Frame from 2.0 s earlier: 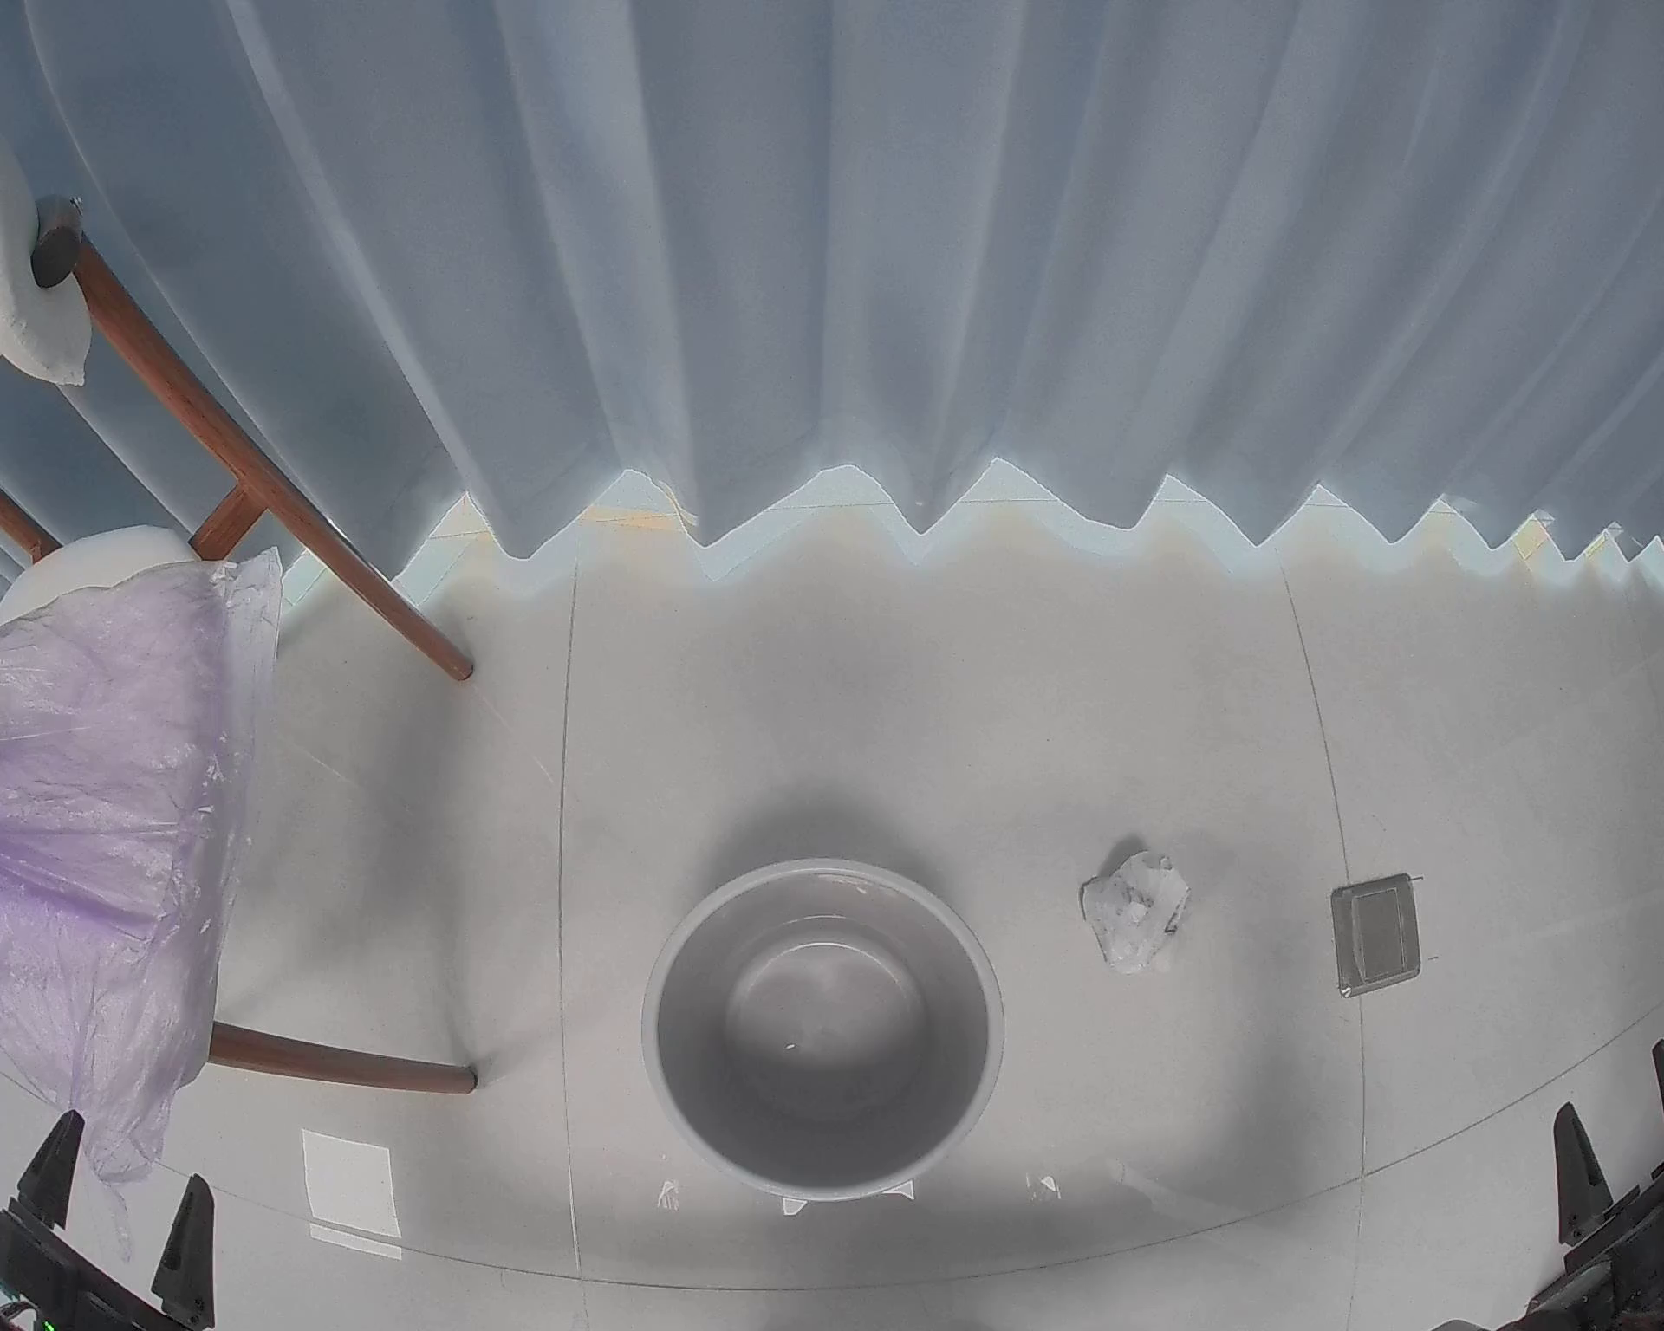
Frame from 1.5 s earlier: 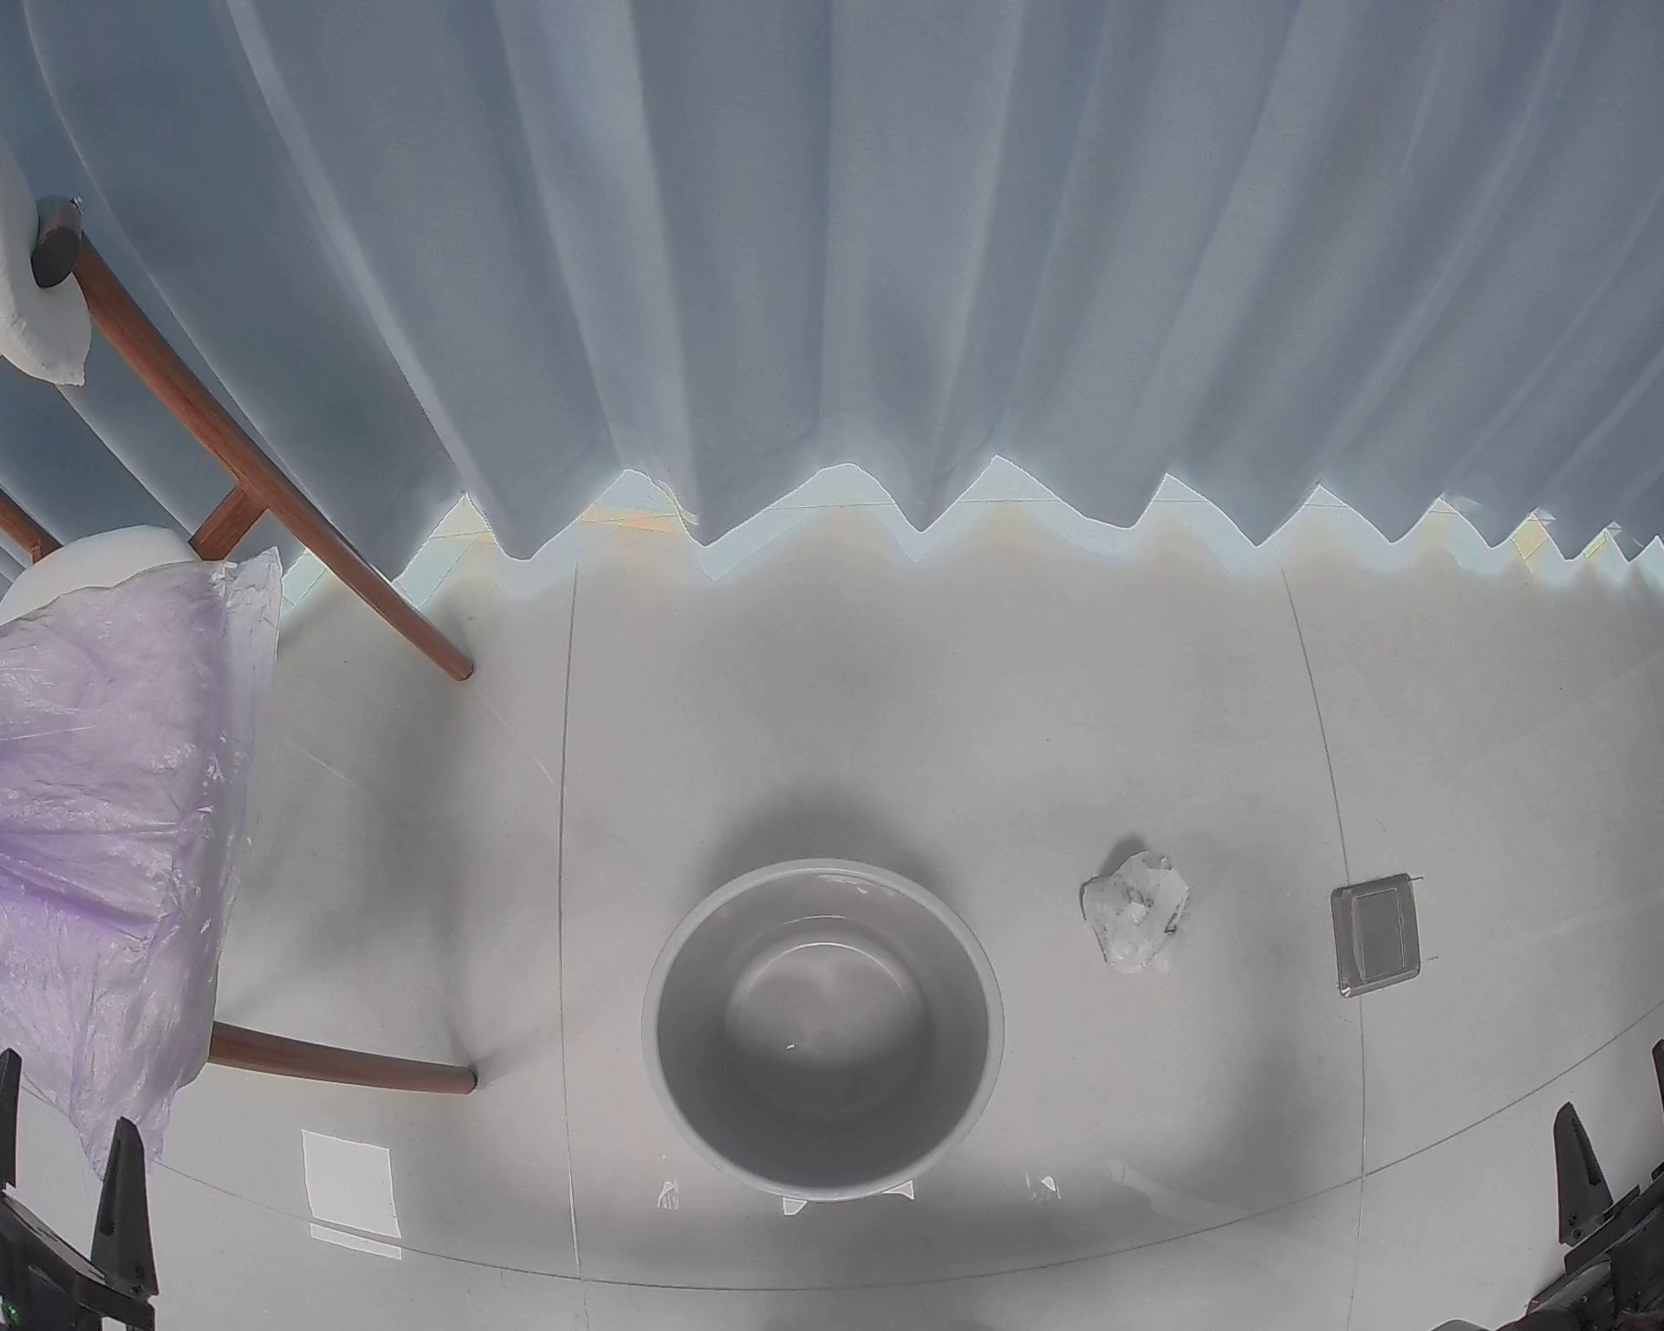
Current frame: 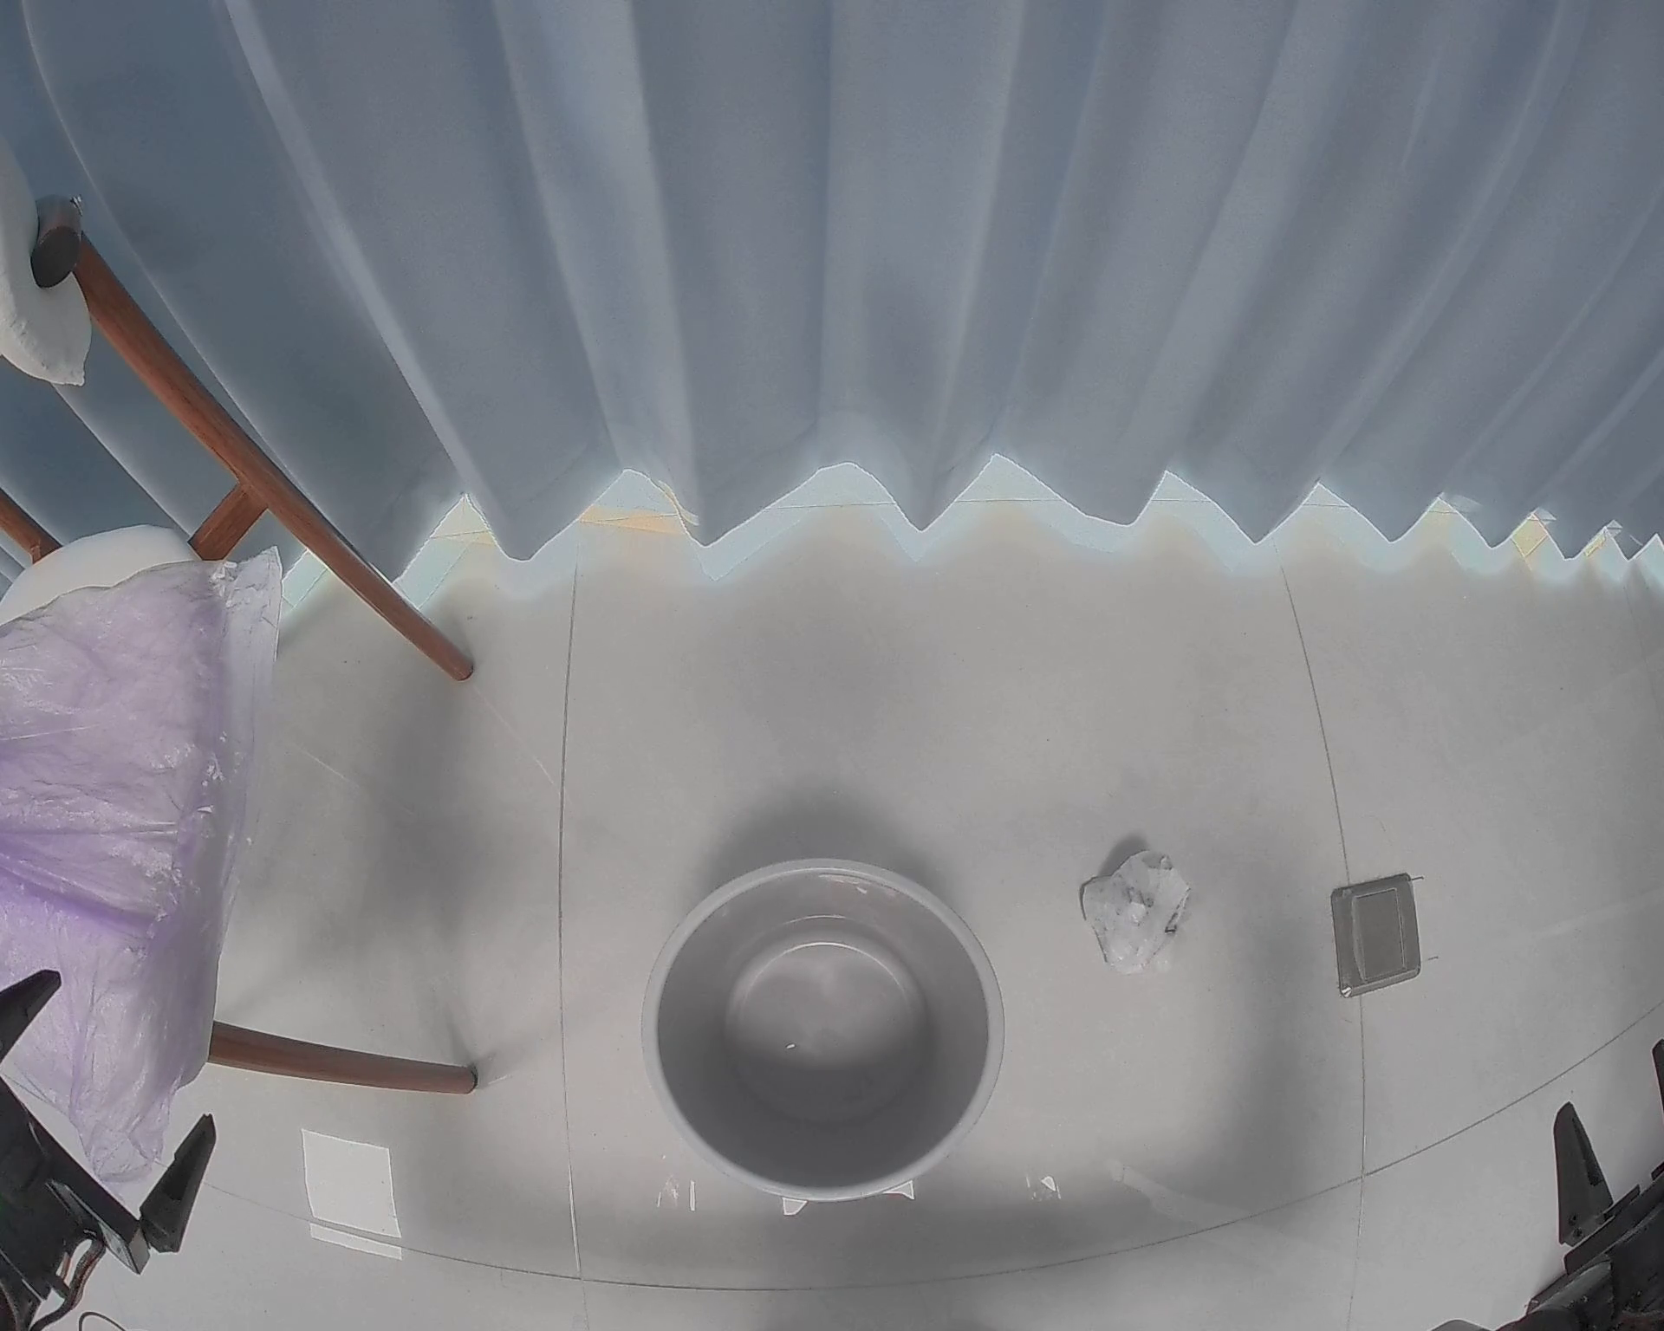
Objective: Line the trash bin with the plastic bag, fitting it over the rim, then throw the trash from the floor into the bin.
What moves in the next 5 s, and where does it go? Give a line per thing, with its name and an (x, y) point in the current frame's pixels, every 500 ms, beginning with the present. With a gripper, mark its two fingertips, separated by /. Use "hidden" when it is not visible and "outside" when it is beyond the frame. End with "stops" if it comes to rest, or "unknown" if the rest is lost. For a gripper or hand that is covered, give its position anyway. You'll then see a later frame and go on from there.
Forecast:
purple plastic bag: (109, 845) (109, 845) (109, 845) (109, 845) (109, 845) (109, 845) (122, 843) (125, 842) (142, 850) (166, 846) (203, 829)
robot's left gripper: (59, 977)/(204, 1118) (61, 939)/(193, 1092) (66, 901)/(186, 1053) (96, 873)/(206, 1020) (111, 864)/(210, 1008) (138, 857)/(231, 1001) (166, 874)/(213, 945) (182, 905)/(191, 915) (243, 916)/(252, 922) (266, 931)/(273, 934) (263, 823)/(269, 826)

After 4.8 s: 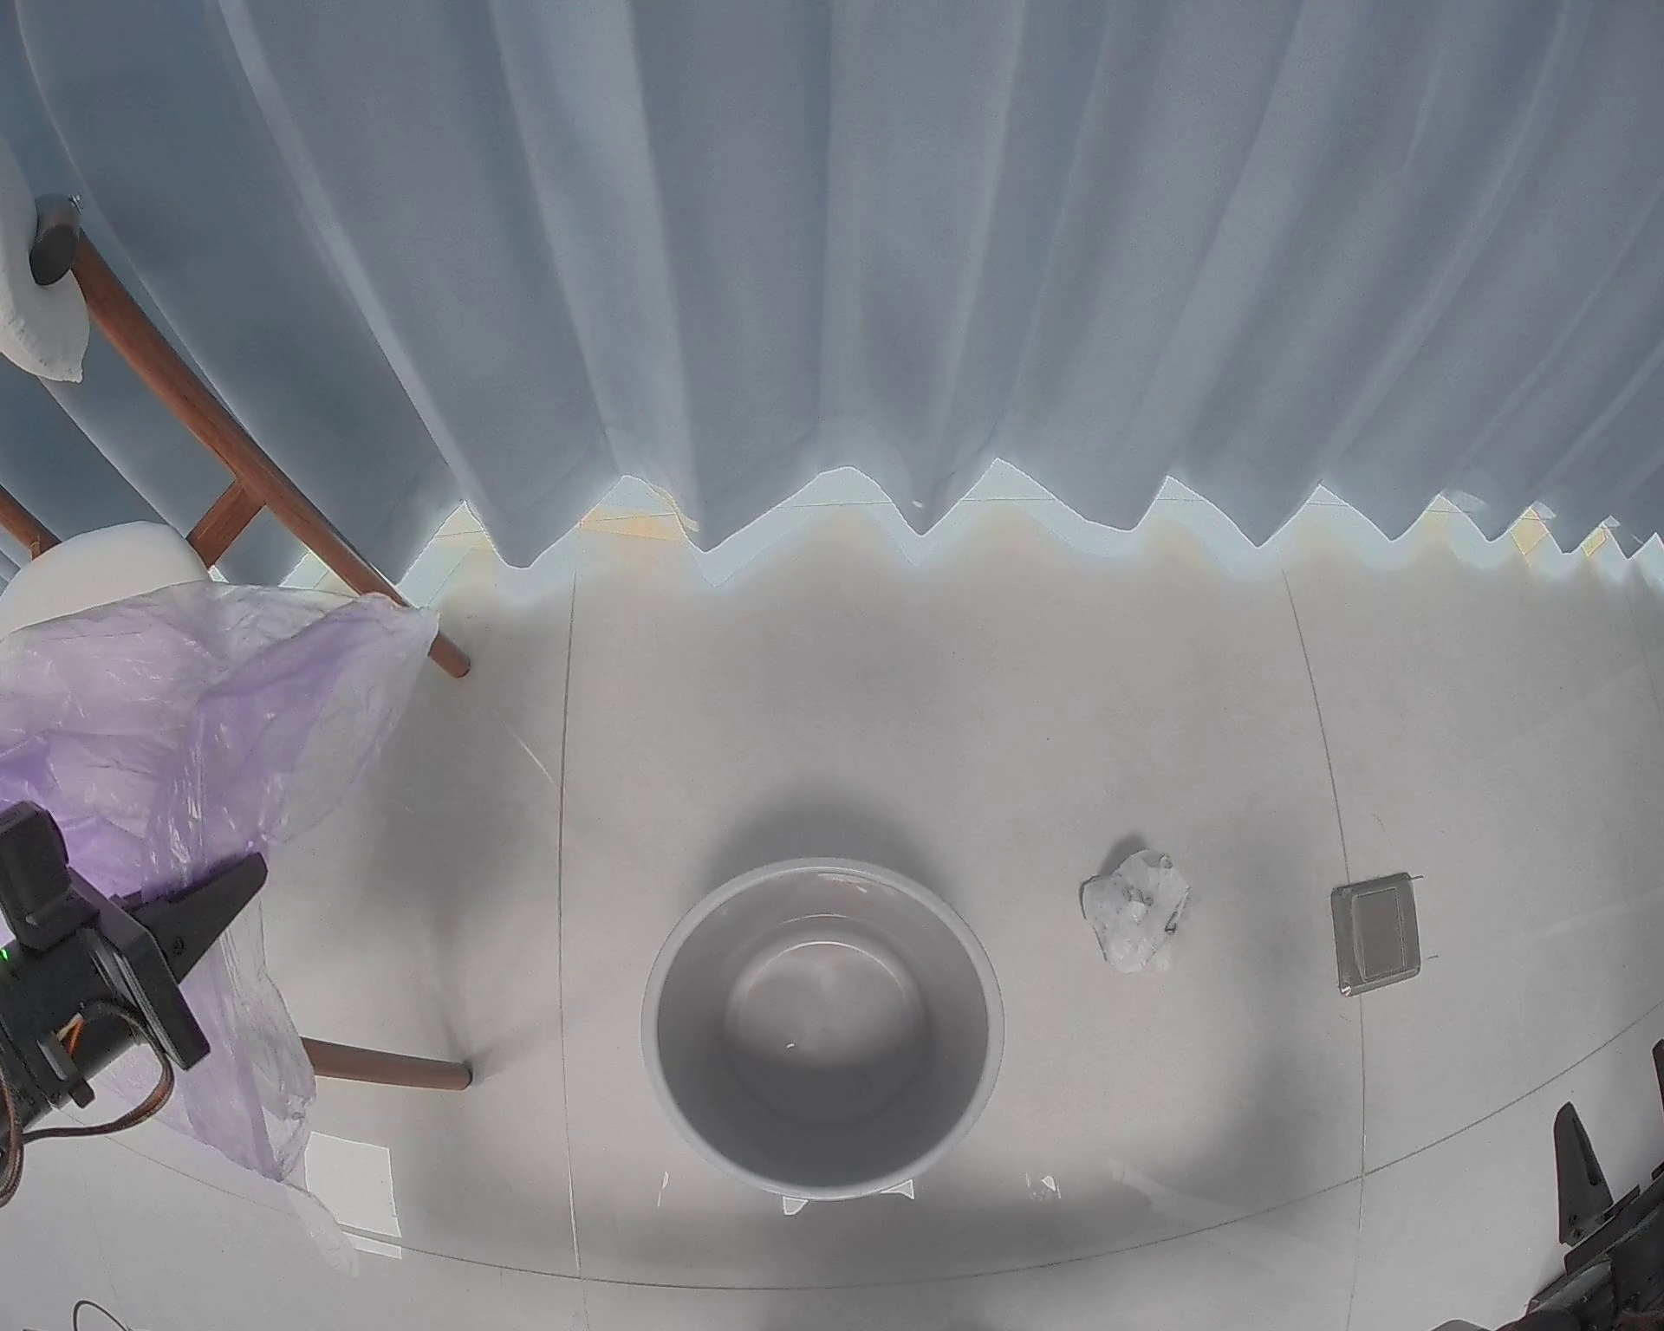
purple plastic bag: (182, 837) (234, 816) (300, 816) (364, 819) (436, 835) (527, 848) (702, 846) (862, 828) (848, 860) (848, 896) (848, 932)
robot's left gripper: (252, 857)/(258, 859) (316, 841)/(322, 845) (399, 859)/(405, 865) (466, 865)/(472, 873) (564, 883)/(572, 892) (668, 839)/(677, 847) (834, 773)/(846, 778) (885, 838)/(897, 844) (898, 842)/(910, 849) (924, 859)/(938, 866) (891, 958)/(903, 967)

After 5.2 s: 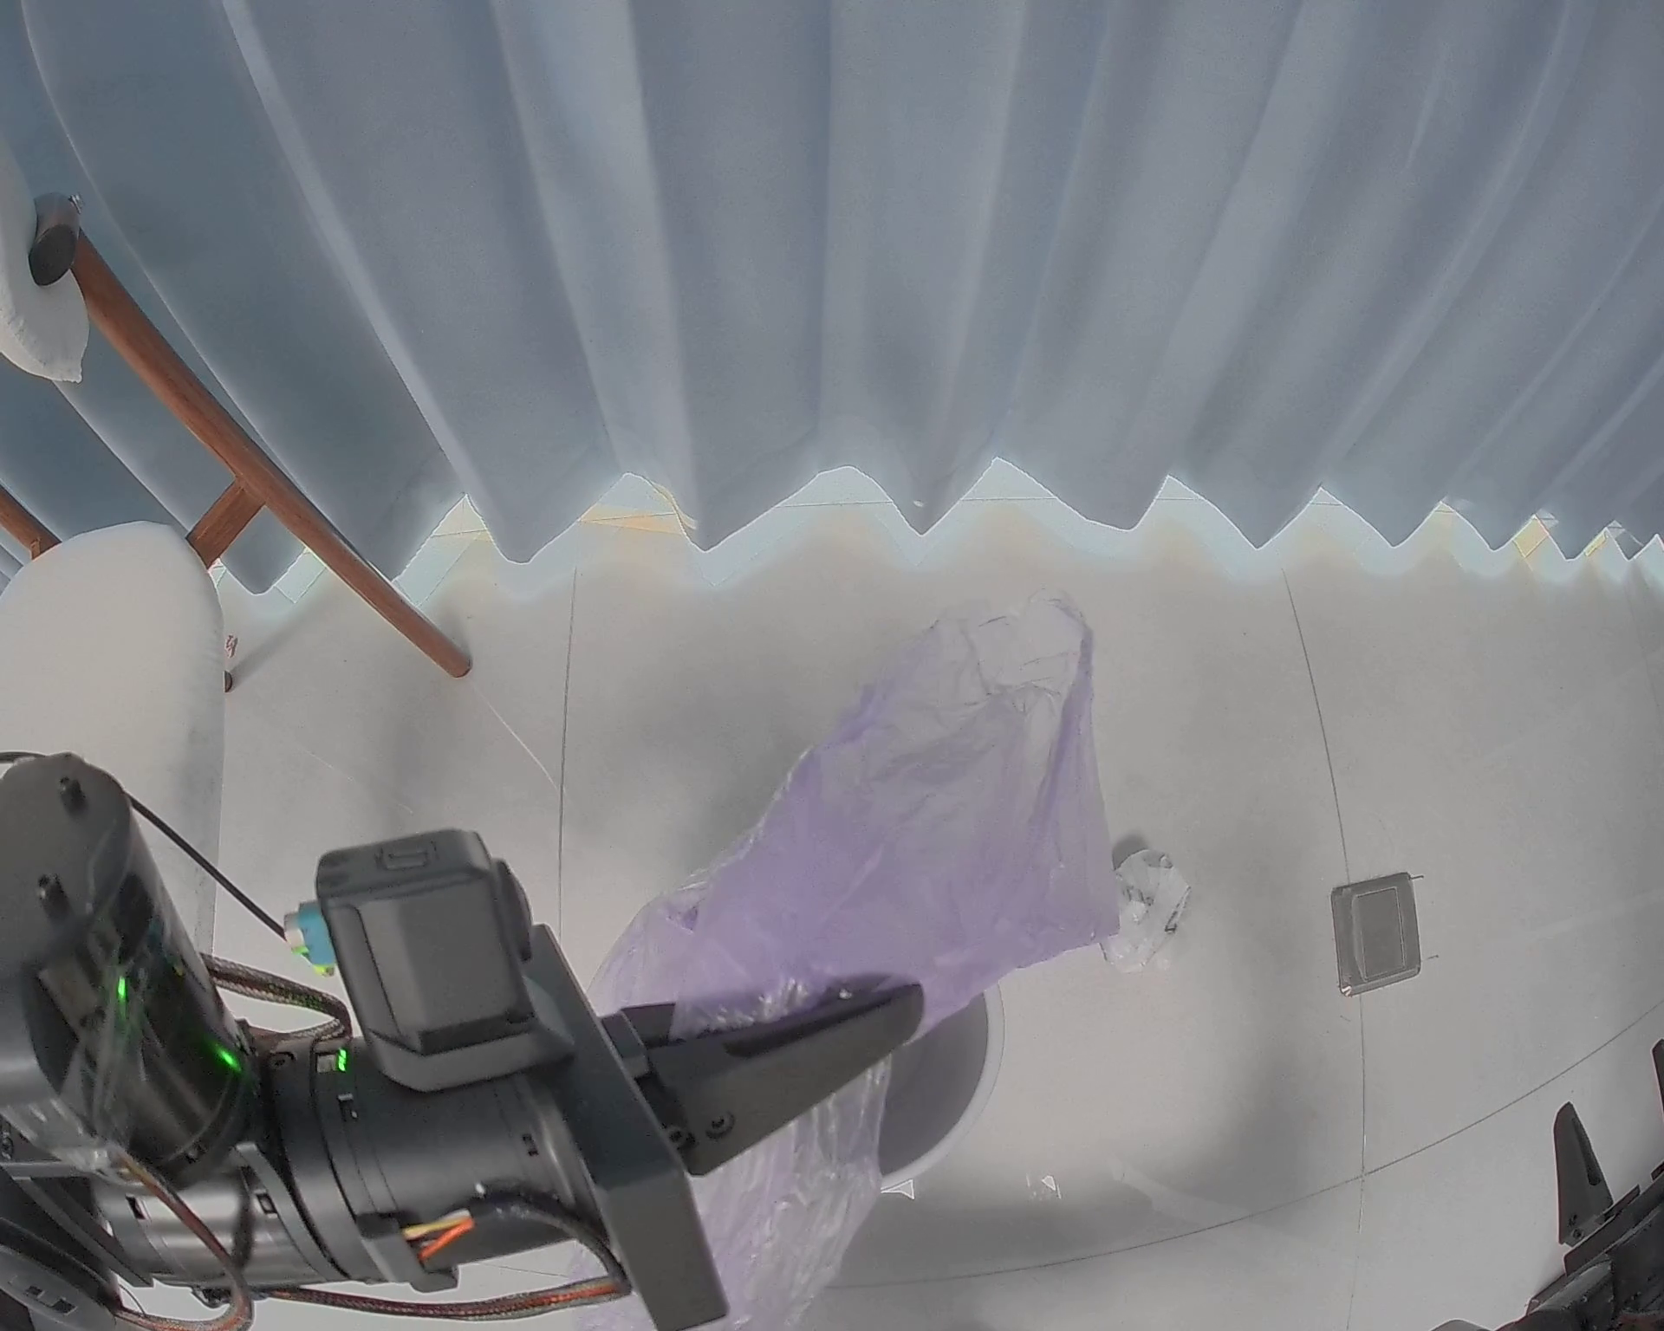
purple plastic bag: (848, 946) (879, 975) (815, 979) (787, 981) (775, 972) (775, 973) (767, 978) (776, 992) (781, 1001) (791, 1007) (793, 1012)
robot's left gripper: (906, 1003)/(919, 1012) (936, 1082)/(949, 1094) (787, 983)/(798, 990) (768, 996)/(778, 1003) (731, 986)/(740, 993) (733, 987)/(742, 994) (727, 939)/(736, 944) (729, 949)/(739, 954) (720, 953)/(729, 957) (699, 946)/(708, 949) (712, 961)/(721, 965)

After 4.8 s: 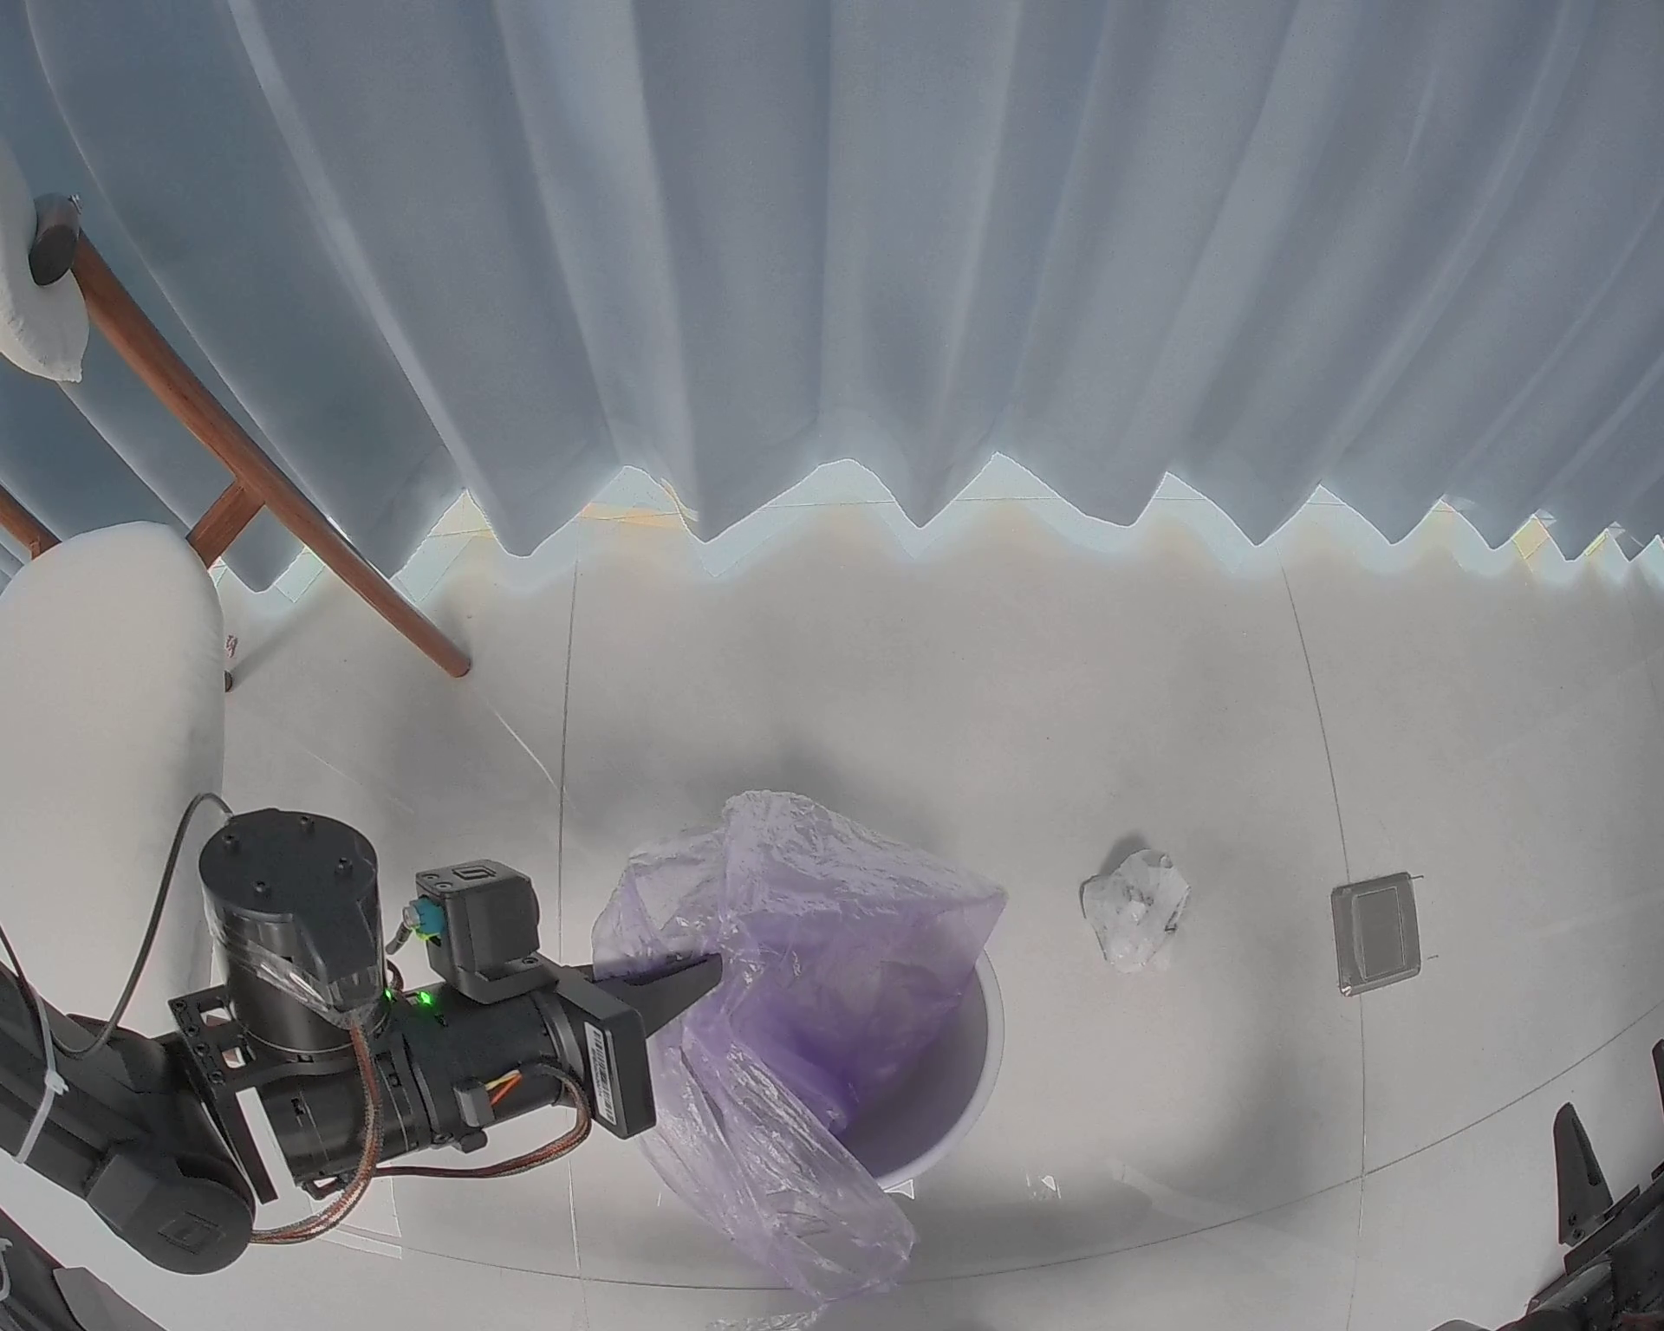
purple plastic bag: (798, 1016) (785, 1006) (787, 1004) (786, 1000) (781, 992) (779, 990) (777, 990) (778, 991) (781, 993) stops
robot's left gripper: (708, 962)/(717, 966) (718, 936)/(727, 940) (727, 942)/(736, 947) (743, 954)/(752, 959) (743, 944)/(752, 948) (740, 938)/(749, 942) (737, 942)/(746, 947) (738, 949)/(748, 953) (739, 954)/(748, 959) (741, 968)/(750, 973) (752, 995)/(761, 1001)
robot's right gripper: (1568, 1111)/(1657, 1055) (1626, 1056)/outside (1639, 1055)/outside (1620, 1052)/(1651, 992) (1578, 1032)/(1595, 988) (1537, 992)/(1558, 968) (1495, 989)/(1515, 962) (1448, 961)/(1476, 946) (1375, 954)/(1416, 948) (1324, 938)/(1373, 945) (1228, 977)/(1291, 975)

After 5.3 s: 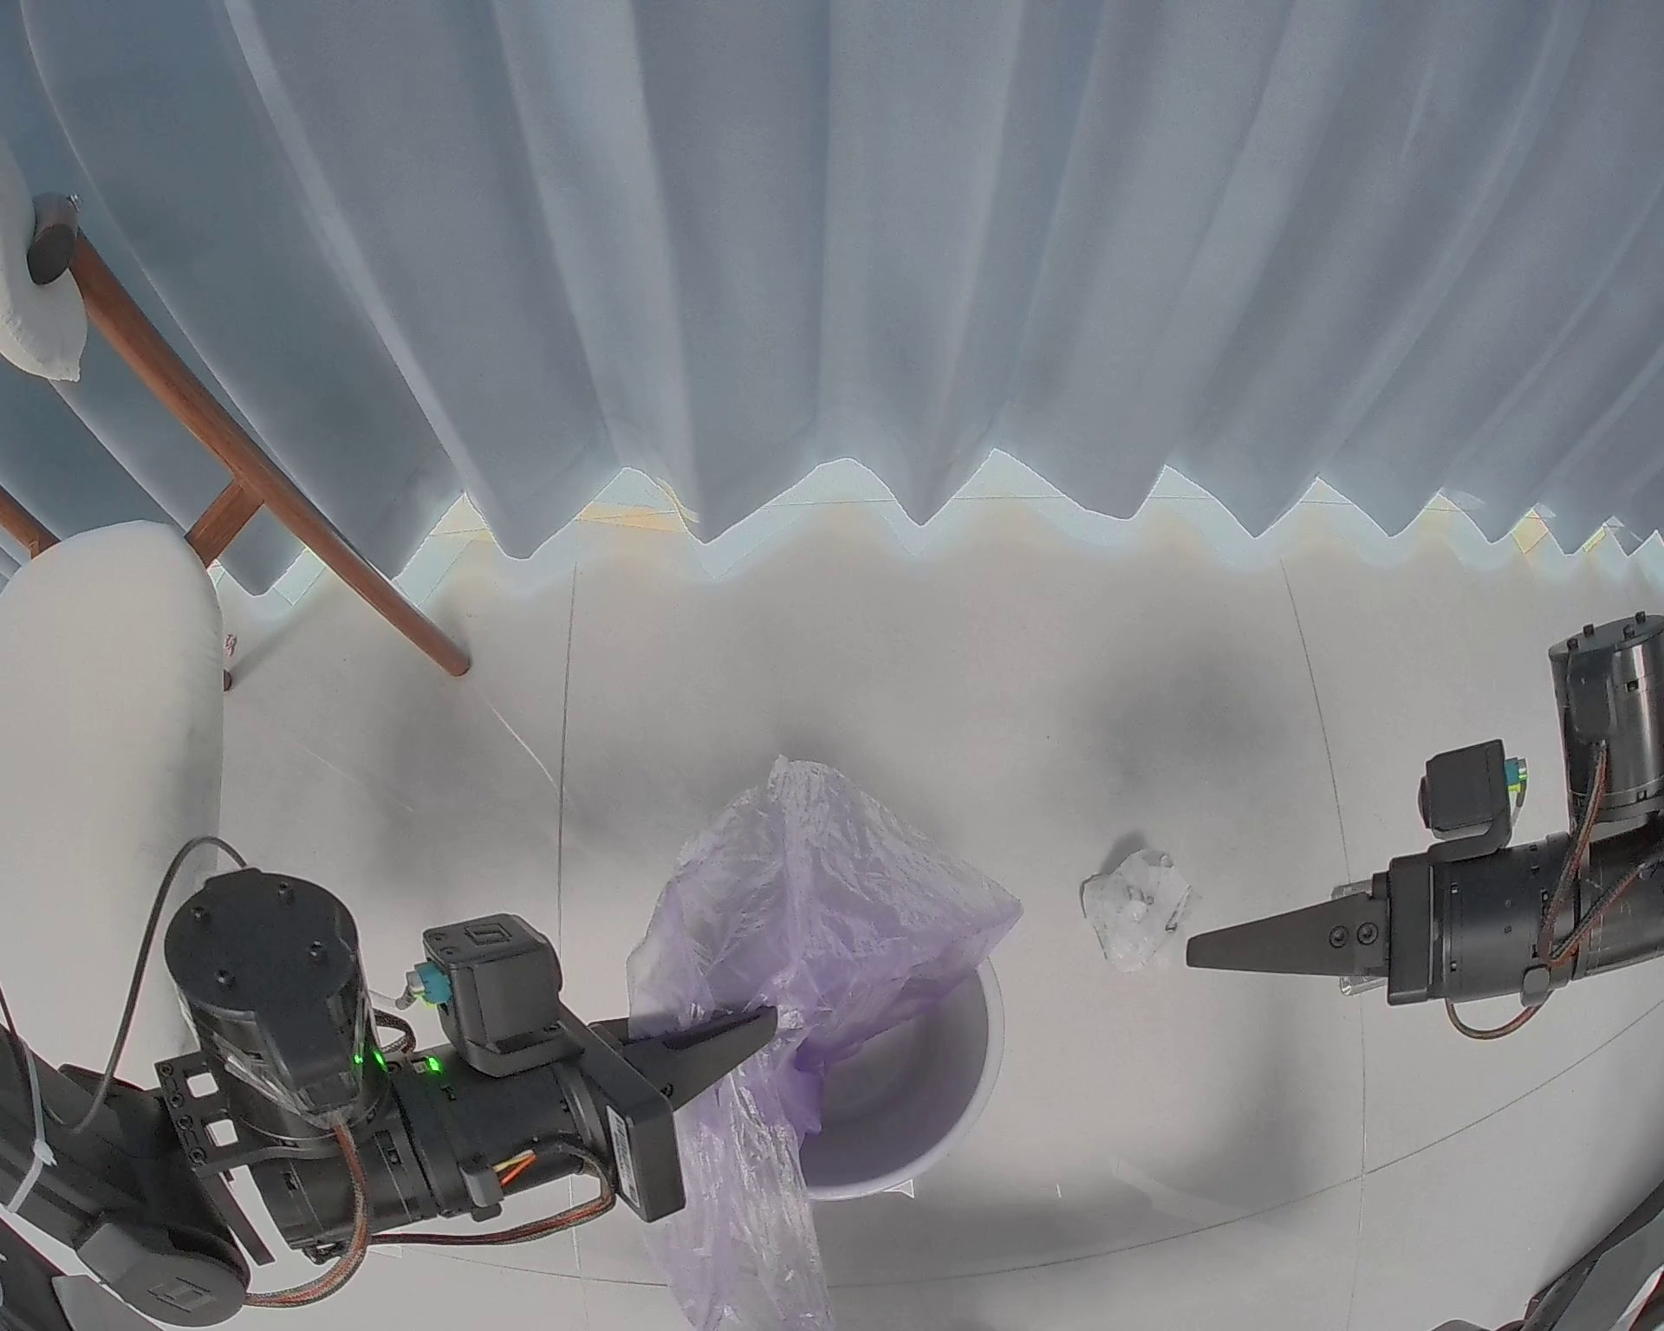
purple plastic bag: (796, 1001) (811, 1019) (845, 1058) (843, 1084) (837, 1093) (838, 1090) (842, 1081) (878, 1017) (887, 1009) (889, 1007) (892, 1023)
robot's left gripper: (762, 1015)/(771, 1020) (787, 1058)/(795, 1064) (813, 1195)/(819, 1203) (798, 1237)/(805, 1245) (802, 1247)/(808, 1255) (805, 1240)/(811, 1248) (805, 1216)/(812, 1224) (819, 1130)/(827, 1137) (831, 1087)/(839, 1094) (834, 1105)/(842, 1111) (797, 1098)/(861, 1151)
robot's right gripper: (1200, 961)/(1268, 966) (1135, 977)/(1215, 987) (1036, 1020)/(1138, 1010) (952, 1066)/(1090, 1030) (879, 1054)/(1027, 1019) (892, 1106)/(974, 1077) (952, 1066)/(961, 1064) (1038, 1043)/(1047, 1041) (1034, 1057)/(1041, 1056) (1035, 1011)/(1042, 1011) (1019, 1025)/(1027, 1025)

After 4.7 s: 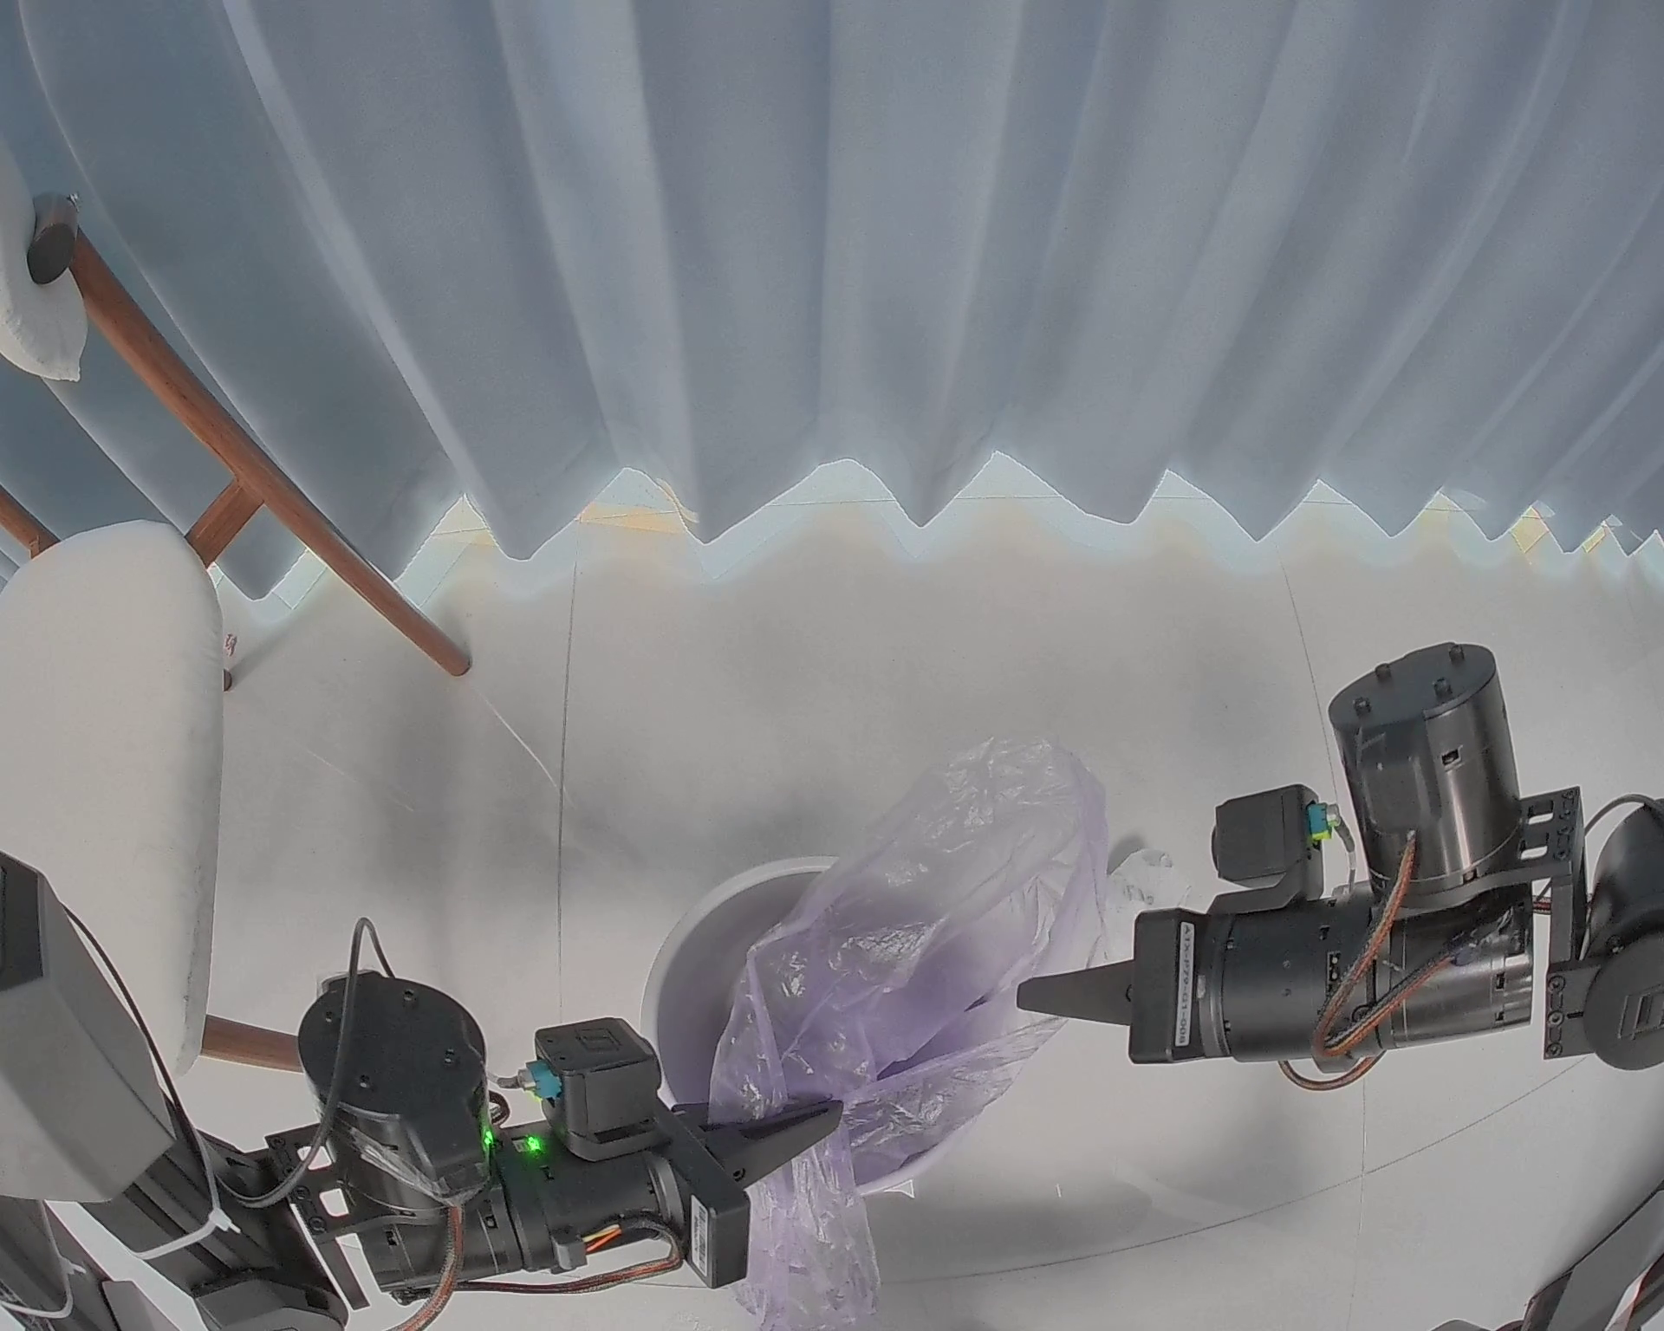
purple plastic bag: (889, 1006) (894, 1035) (900, 1032) (902, 1032) (893, 1028) (881, 1024) (873, 1011) (862, 1002) (846, 984) (829, 957) (822, 929)
robot's left gripper: (828, 1103)/(836, 1110) (764, 1058)/(895, 1159) (756, 1084)/(883, 1178) (754, 1104)/(877, 1193) (811, 1140)/(818, 1145) (792, 1102)/(798, 1106) (774, 1015)/(781, 1018) (748, 1013)/(755, 1015) (694, 991)/(701, 993) (665, 940)/(672, 941) (643, 902)/(649, 903)
robot's right gripper: (1031, 1003)/(1039, 1003) (1016, 1029)/(1024, 1029) (1015, 1009)/(1022, 1009) (1021, 1000)/(1028, 1001) (1018, 1008)/(1025, 1008) (987, 1039)/(995, 1039) (1015, 955)/(1021, 956) (978, 996)/(985, 997) (919, 998)/(925, 1000) (968, 935)/(974, 937) (1016, 865)/(1021, 868)

